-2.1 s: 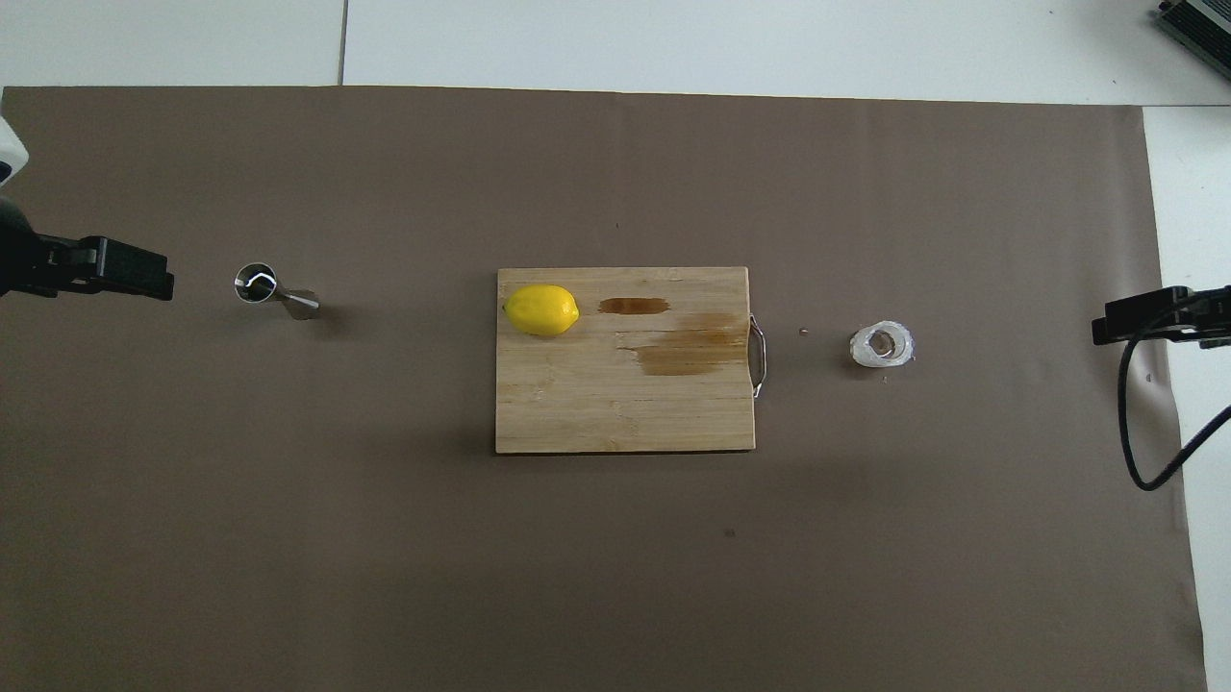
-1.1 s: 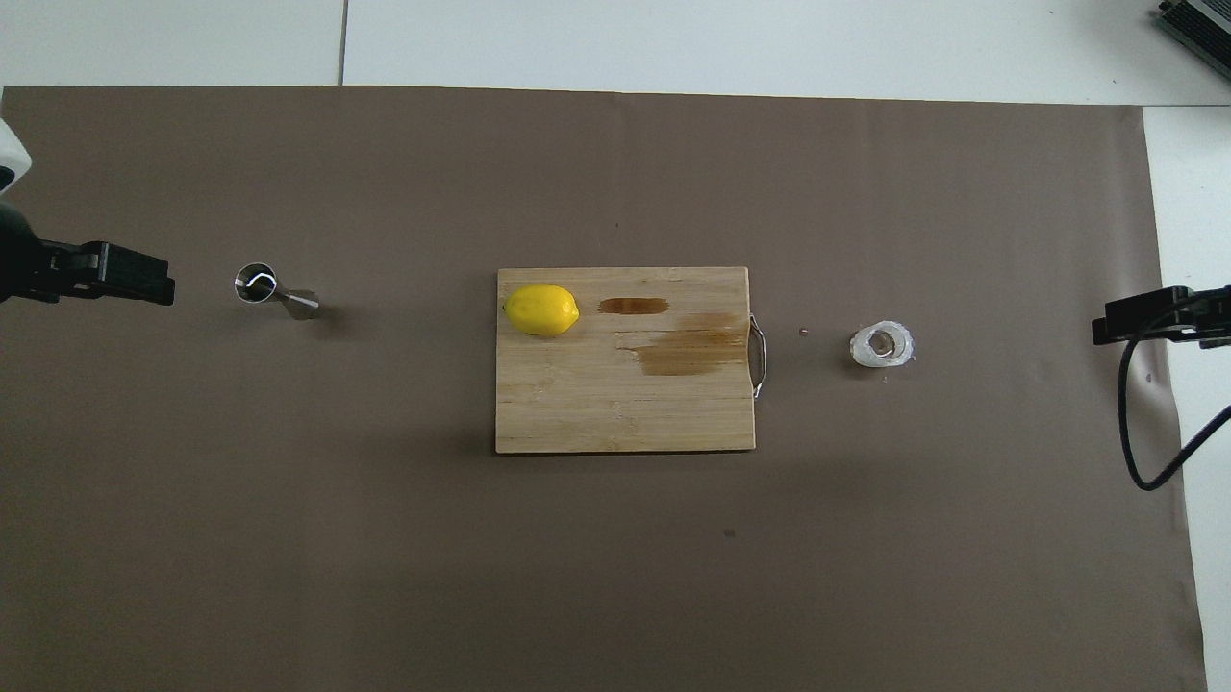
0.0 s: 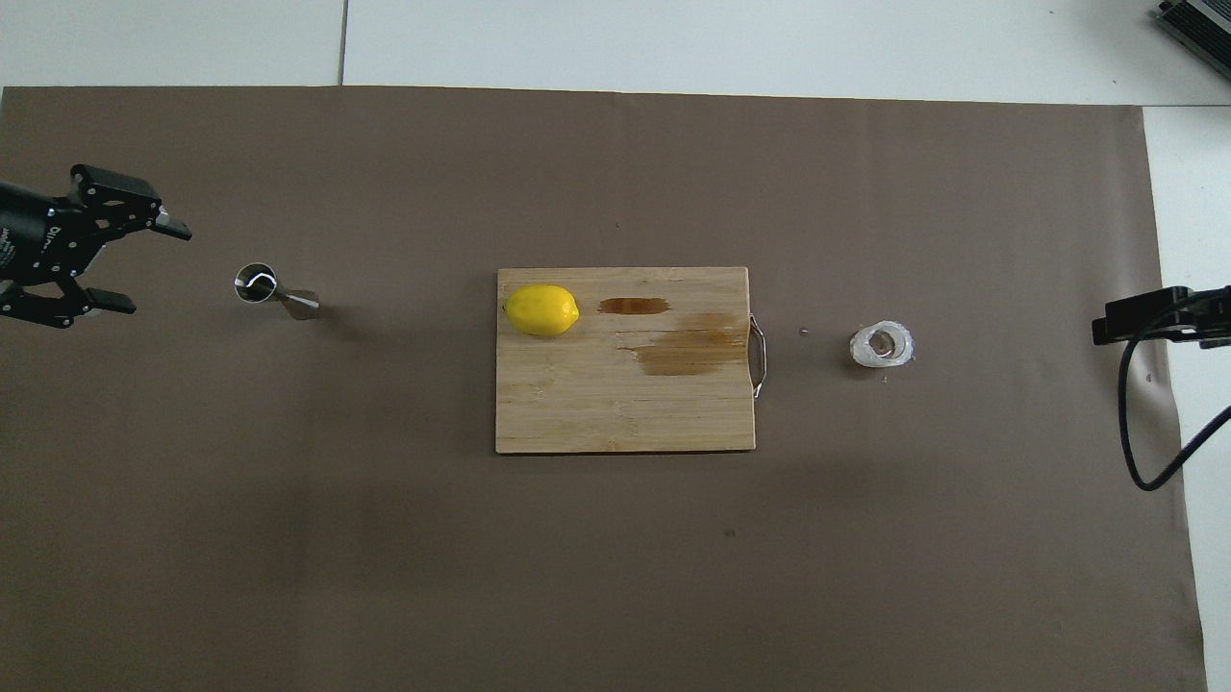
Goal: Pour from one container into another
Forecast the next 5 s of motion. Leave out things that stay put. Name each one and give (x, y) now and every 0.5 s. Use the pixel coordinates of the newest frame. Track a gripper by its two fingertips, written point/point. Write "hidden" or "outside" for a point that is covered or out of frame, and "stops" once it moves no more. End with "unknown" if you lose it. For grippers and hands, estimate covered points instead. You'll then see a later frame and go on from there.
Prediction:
steel jigger: (275, 292) (275, 292) (275, 292) (275, 292) (275, 292) (275, 292) (275, 292) (275, 292) (276, 292) (275, 288) (294, 272)
robot's left gripper: (193, 221)/(174, 305) (171, 227)/(195, 305) (199, 258)/(227, 325) (213, 264)/(243, 329) (223, 258)/(257, 322) (224, 254)/(262, 316) (232, 253)/(272, 313) (236, 253)/(277, 312) (244, 256)/(277, 304) (254, 262)/(276, 294) (255, 238)/(279, 271)

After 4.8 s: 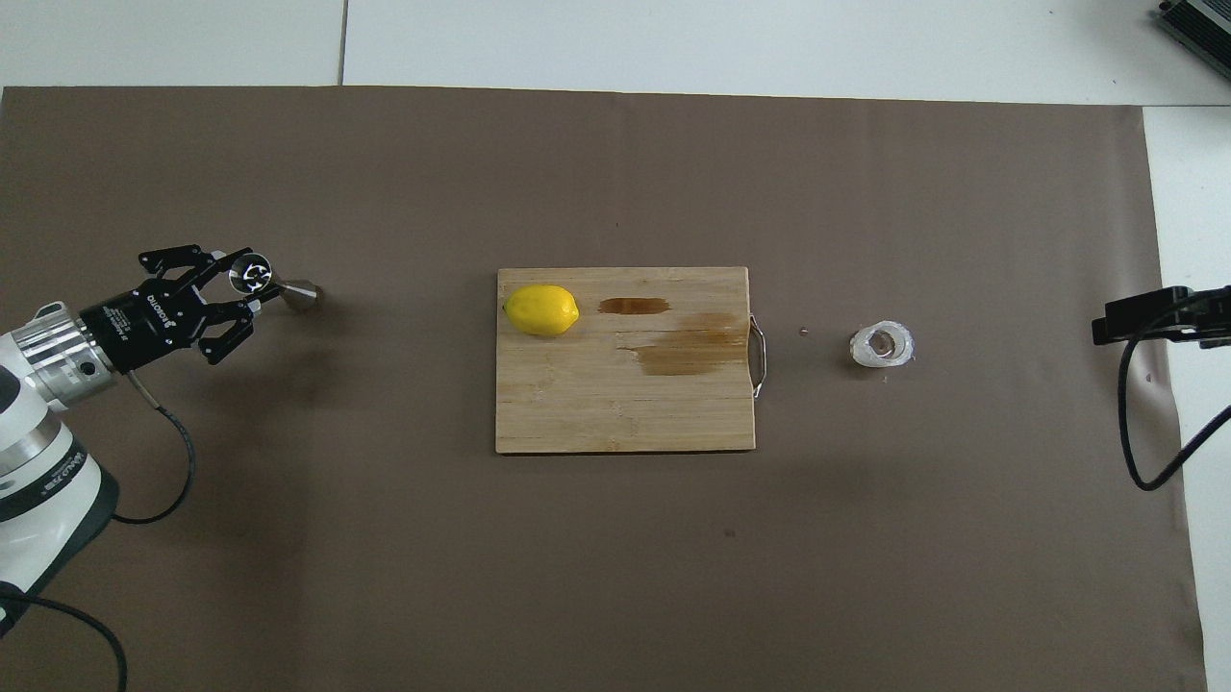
steel jigger: (273, 283) (325, 258) (444, 263) (538, 298) (596, 313) (640, 315) (659, 317) (671, 328) (674, 335) stops
robot's left gripper: (248, 254)/(271, 286) (303, 224)/(326, 259) (425, 227)/(452, 260) (519, 262)/(549, 292) (583, 282)/(613, 315) (629, 287)/(656, 319) (655, 291)/(680, 324) (664, 301)/(687, 334) (664, 304)/(686, 337) (671, 312)/(693, 345) (672, 312)/(693, 346)

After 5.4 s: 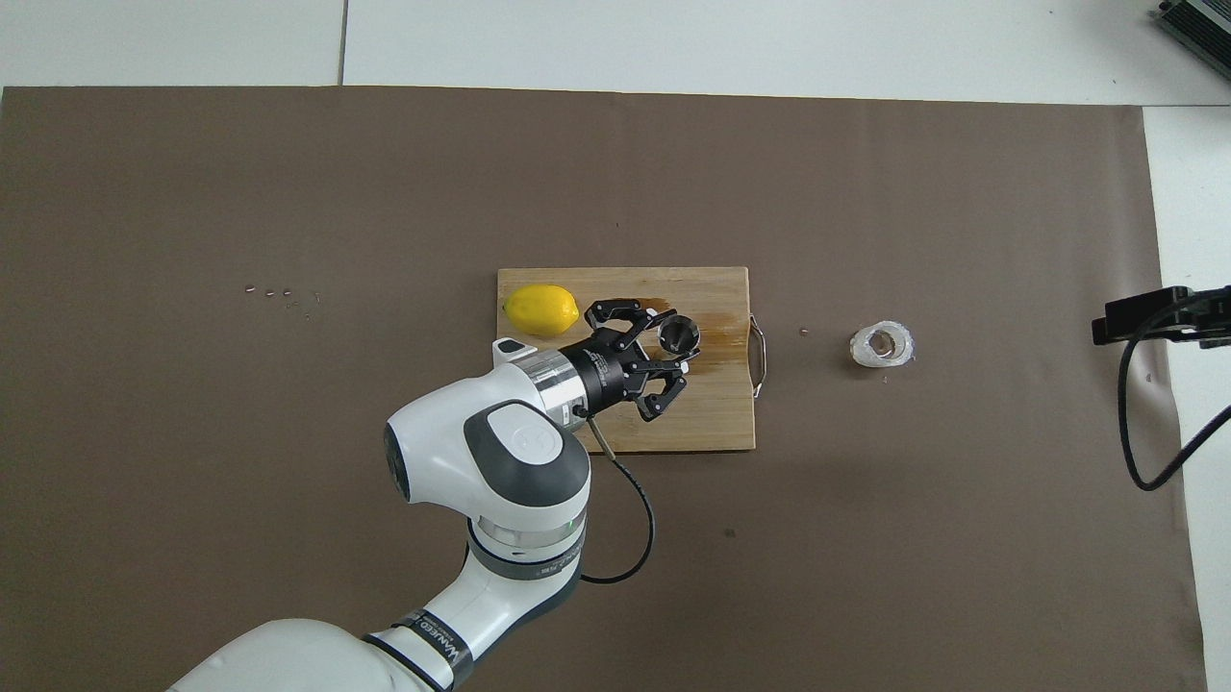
robot's left gripper: (672, 312)/(693, 346) (670, 310)/(693, 348) (665, 305)/(694, 354) (656, 300)/(695, 363) (667, 301)/(706, 366) (661, 262)/(705, 331) (607, 192)/(642, 270) (535, 202)/(540, 286) (462, 221)/(439, 299) (376, 216)/(334, 290) (315, 245)/(246, 296)
robot's right gripper: (1201, 335)/(1102, 332) (1201, 336)/(1101, 333) (1195, 334)/(1097, 341) (1192, 329)/(1109, 368) (1158, 310)/(1122, 389) (1018, 317)/(1014, 394) (963, 301)/(959, 370) (911, 310)/(909, 374) (882, 312)/(881, 376) (873, 318)/(872, 381) (862, 327)/(861, 376)

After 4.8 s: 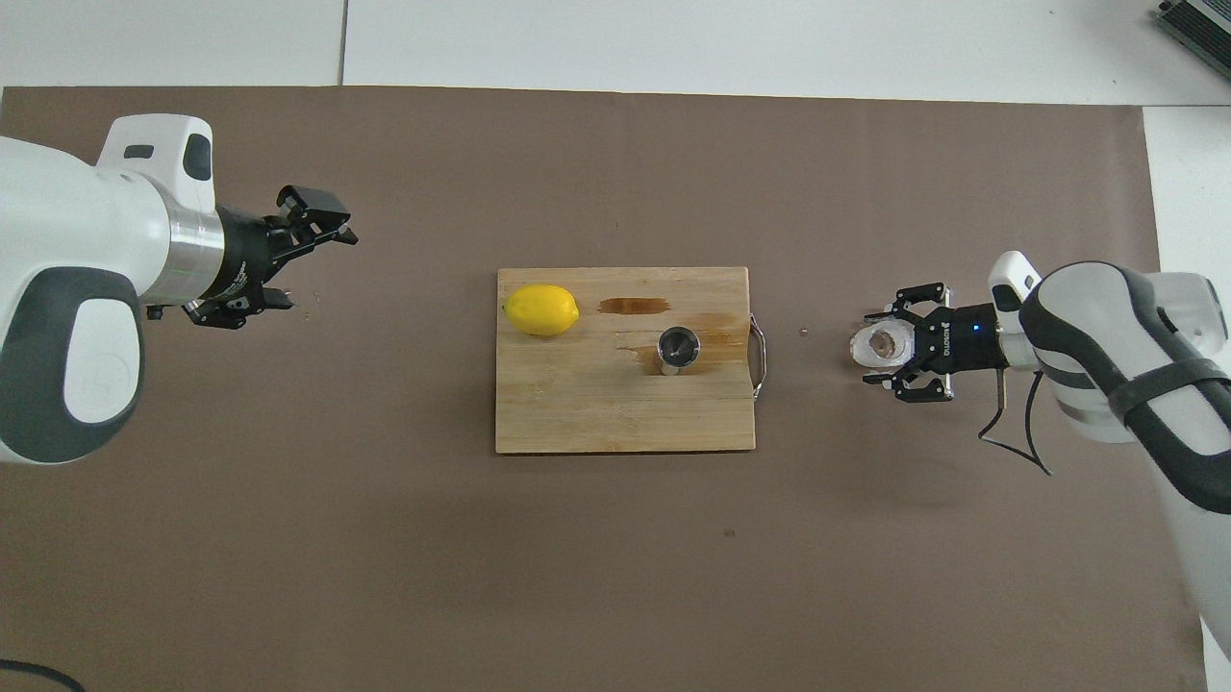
small clear glass: (881, 346) (881, 348) (866, 331) (812, 315) (736, 329) (720, 336) (714, 338) hidden hidden hidden hidden
robot's left gripper: (348, 233)/(289, 294) (247, 266)/(165, 298) (180, 277)/(83, 288) (149, 288)/(43, 293) (145, 300)/(38, 305) (144, 304)/(37, 310) (143, 308)/(36, 314) (141, 313)/(34, 319) (145, 321)/(39, 327) stops
robot's right gripper: (865, 319)/(864, 378) (860, 334)/(859, 368) (845, 317)/(843, 352) (799, 302)/(796, 340) (740, 314)/(736, 355) (733, 320)/(726, 360) (729, 315)/(725, 357) (732, 313)/(729, 355) stops

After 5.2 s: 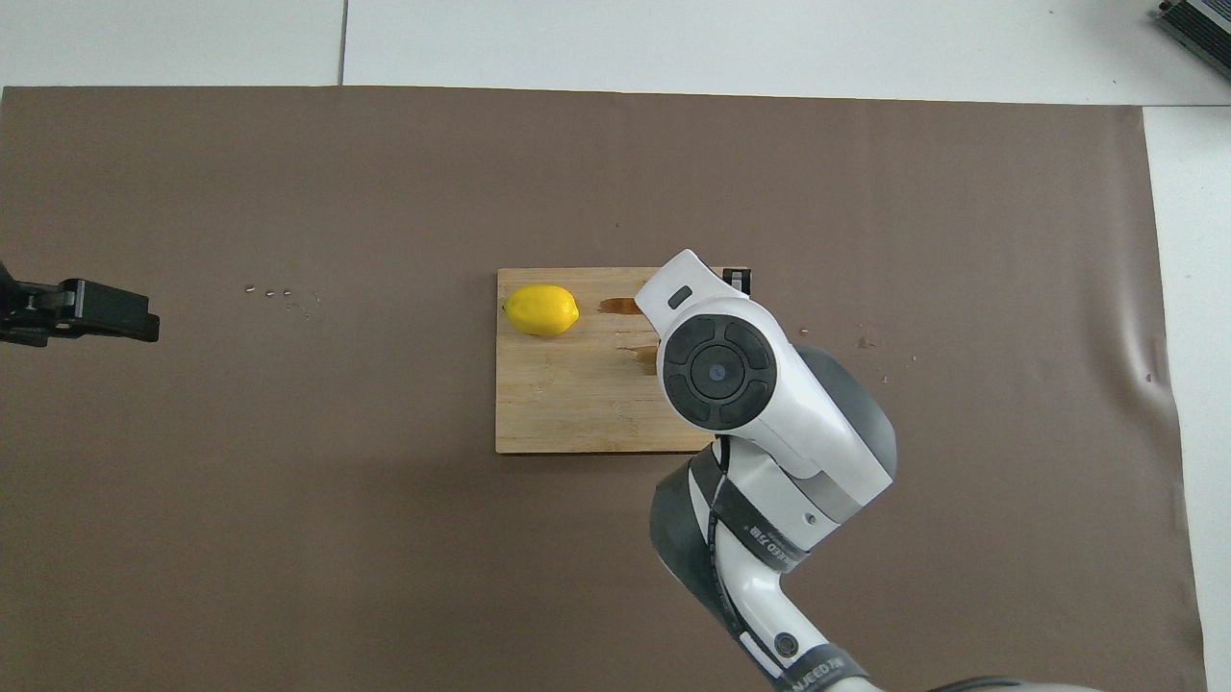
small clear glass: hidden hidden hidden hidden hidden hidden hidden (815, 289) (873, 306) (880, 328) (877, 350)
robot's right gripper: (737, 310)/(735, 352) (737, 310)/(735, 352) (737, 311)/(735, 352) (736, 311)/(734, 352) (731, 307)/(729, 349) (724, 301)/(720, 343) (744, 291)/(737, 333) (812, 265)/(805, 306) (860, 294)/(856, 332) (865, 327)/(861, 363) (859, 318)/(854, 374)

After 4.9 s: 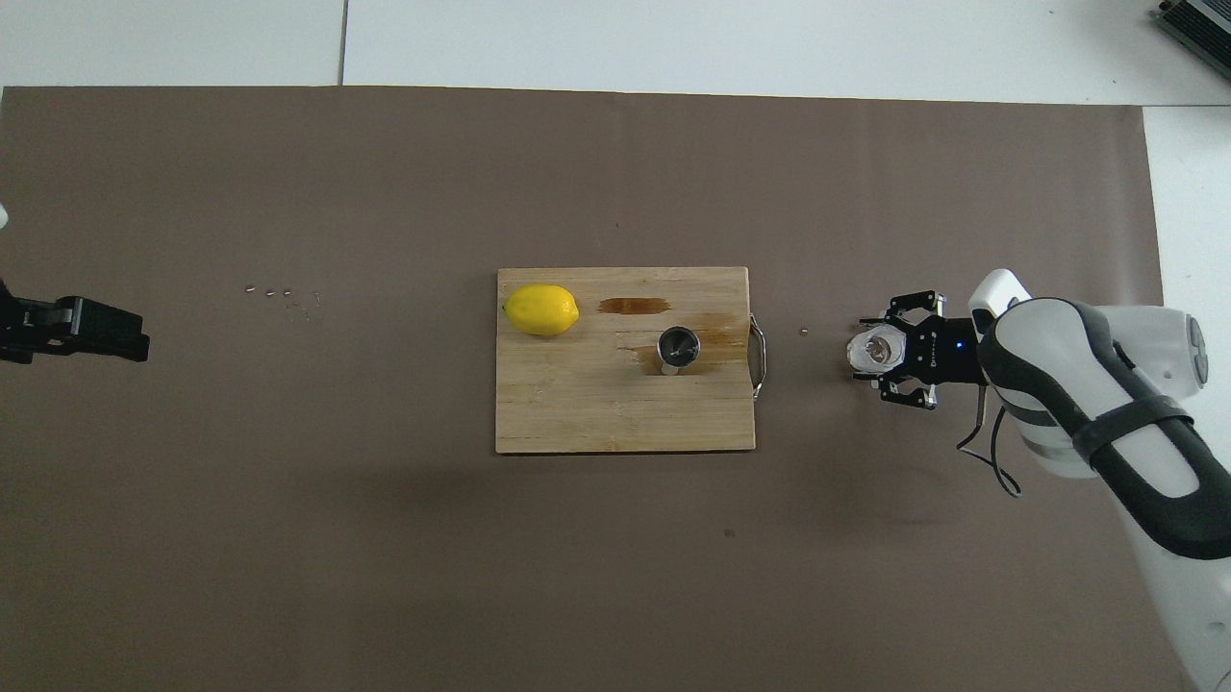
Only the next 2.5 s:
robot's right gripper: (859, 323)/(854, 373) (871, 307)/(858, 374) (892, 319)/(862, 379) (959, 345)/(905, 388) (1051, 376)/(969, 394) (1187, 345)/(1088, 348)

